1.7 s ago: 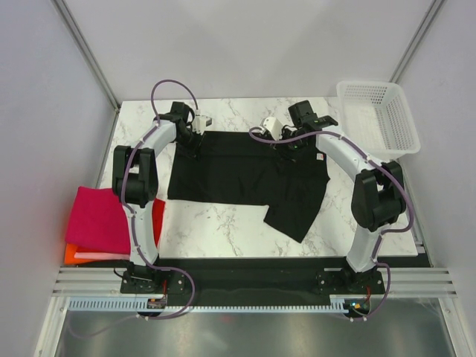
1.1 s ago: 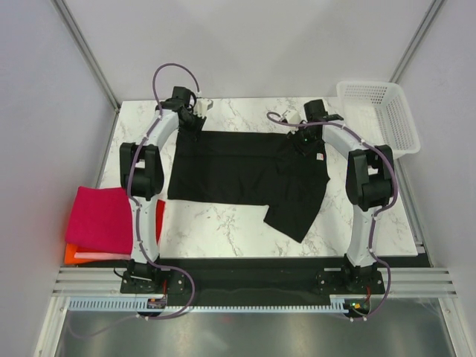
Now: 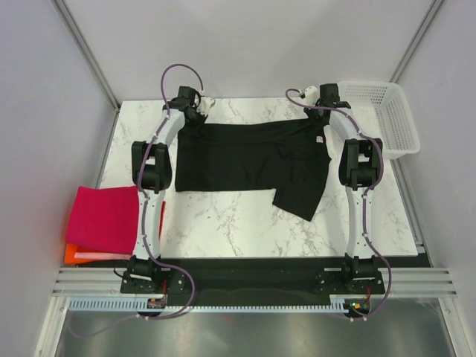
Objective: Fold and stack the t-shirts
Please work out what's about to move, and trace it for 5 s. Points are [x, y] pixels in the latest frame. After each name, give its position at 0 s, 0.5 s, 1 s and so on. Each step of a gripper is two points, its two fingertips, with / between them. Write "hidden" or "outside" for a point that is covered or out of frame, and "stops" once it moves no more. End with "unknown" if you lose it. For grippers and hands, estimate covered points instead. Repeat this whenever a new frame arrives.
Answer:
robot's left gripper: [196, 135]/[198, 136] [187, 111]/[196, 116] [186, 129]/[197, 135] [183, 153]/[193, 158] [180, 153]/[190, 158] [176, 160]/[186, 165] [169, 171]/[178, 174] [170, 180]/[178, 183] [172, 182]/[178, 184] [178, 185]/[178, 185] [179, 169]/[179, 169]
robot's right gripper: [315, 127]/[318, 125] [317, 127]/[324, 122] [305, 220]/[304, 211] [305, 218]/[302, 207] [308, 224]/[305, 212] [305, 220]/[305, 220] [305, 220]/[305, 220] [305, 219]/[305, 219] [305, 218]/[305, 218] [305, 216]/[305, 216] [309, 166]/[309, 166]

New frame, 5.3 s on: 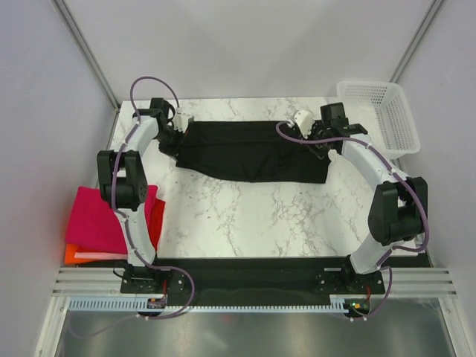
robot's left gripper: [180, 161]/[180, 161] [182, 147]/[182, 147] [183, 141]/[183, 141] [176, 135]/[182, 136] [193, 148]/[195, 149] [190, 154]/[193, 155] [181, 138]/[186, 141] [183, 156]/[184, 162] [183, 155]/[185, 161] [187, 164]/[187, 164] [188, 177]/[188, 177]
robot's right gripper: [311, 151]/[311, 151] [317, 124]/[317, 124] [313, 119]/[313, 119] [308, 121]/[314, 116] [298, 144]/[302, 139] [286, 137]/[290, 133] [282, 101]/[289, 95] [291, 121]/[297, 115] [286, 126]/[293, 120] [283, 133]/[289, 128] [277, 136]/[282, 131]

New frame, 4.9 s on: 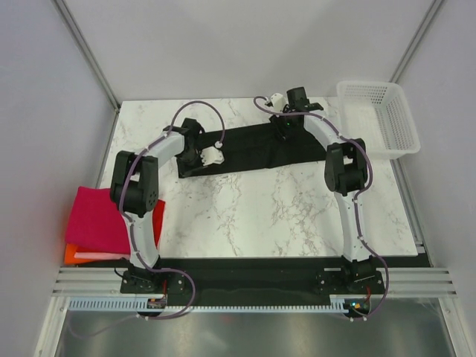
black t-shirt: [252, 148] [251, 153] [249, 164] [248, 171] [248, 171] [246, 171] [244, 177] [244, 180] [245, 179] [247, 177] [251, 176]
robot's left gripper: [188, 176]/[188, 176] [196, 185]/[196, 185] [205, 216]/[205, 217] [211, 213]/[211, 218] [213, 215]/[214, 219] [218, 218]/[219, 222] [246, 232]/[246, 236] [248, 216]/[249, 220] [242, 225]/[243, 229] [258, 222]/[258, 225] [271, 221]/[271, 224]
robot's right gripper: [278, 137]/[284, 132] [270, 137]/[276, 131] [278, 126]/[285, 119] [287, 135]/[294, 128] [295, 143]/[302, 137] [287, 135]/[293, 129] [272, 133]/[279, 126] [278, 115]/[286, 107] [281, 131]/[288, 127] [274, 133]/[282, 129] [266, 127]/[278, 122]

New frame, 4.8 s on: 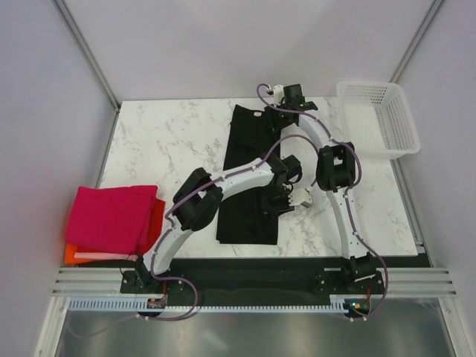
black t-shirt: [251, 176] [251, 176] [251, 176] [251, 176] [251, 176] [251, 176] [251, 174] [254, 162] [255, 154] [255, 151] [254, 150]
robot's left gripper: [270, 219]/[270, 222] [270, 217]/[270, 221] [216, 157]/[225, 162] [204, 222]/[214, 218] [209, 234]/[217, 230] [216, 236]/[223, 233] [223, 235]/[223, 235] [230, 211]/[230, 211] [237, 181]/[237, 181] [233, 169]/[233, 169] [224, 161]/[233, 159]
robot's right gripper: [269, 129]/[279, 124] [265, 119]/[278, 113] [288, 113]/[302, 110] [280, 216]/[292, 221] [274, 235]/[285, 242] [270, 237]/[278, 241] [272, 237]/[272, 237] [276, 198]/[276, 198] [284, 187]/[284, 187] [278, 168]/[278, 168] [272, 156]/[280, 157]

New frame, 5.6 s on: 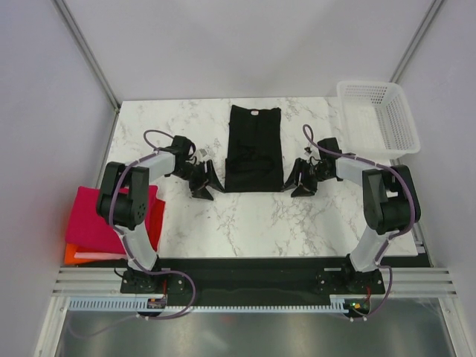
black t-shirt: [254, 150] [254, 150] [254, 150] [257, 146] [260, 158] [260, 146] [260, 144] [260, 144] [260, 145] [257, 149] [230, 185]
robot's left gripper: [213, 198]/[224, 191] [220, 196]/[229, 189] [228, 191]/[228, 191] [229, 169]/[229, 169] [230, 180]/[230, 180] [239, 124]/[239, 124] [225, 125]/[236, 125] [224, 143]/[235, 141] [239, 152]/[245, 147] [243, 153]/[243, 153] [220, 179]/[220, 179]
robot's right gripper: [282, 189]/[290, 195] [278, 187]/[285, 192] [279, 189]/[279, 189] [283, 169]/[283, 169] [287, 188]/[287, 188] [286, 130]/[286, 130] [280, 125]/[287, 130] [274, 135]/[280, 139] [270, 139]/[276, 143] [271, 141]/[276, 145] [292, 124]/[298, 126]

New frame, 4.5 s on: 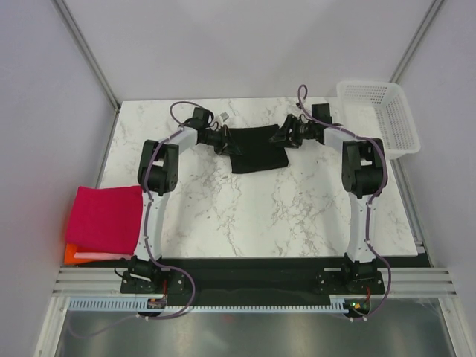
black t-shirt: [257, 149] [230, 185] [194, 198] [171, 216] [151, 214] [130, 208] [123, 208] [121, 215] stops
robot's left gripper: [242, 155]/[242, 155] [218, 181]/[218, 181] [181, 192]/[181, 192] [161, 211]/[161, 211] [141, 211]/[141, 211] [98, 194]/[98, 194] [96, 201]/[96, 201] [94, 218]/[94, 218] [73, 209]/[100, 211] [108, 144]/[136, 150] [161, 135]/[183, 140]
robot's right gripper: [271, 141]/[277, 145] [292, 125]/[298, 127] [293, 134]/[300, 135] [294, 137]/[302, 138] [294, 141]/[301, 143] [294, 144]/[302, 146] [294, 144]/[301, 146] [294, 144]/[301, 146] [294, 144]/[301, 146] [299, 140]/[316, 140] [317, 131]/[339, 134]

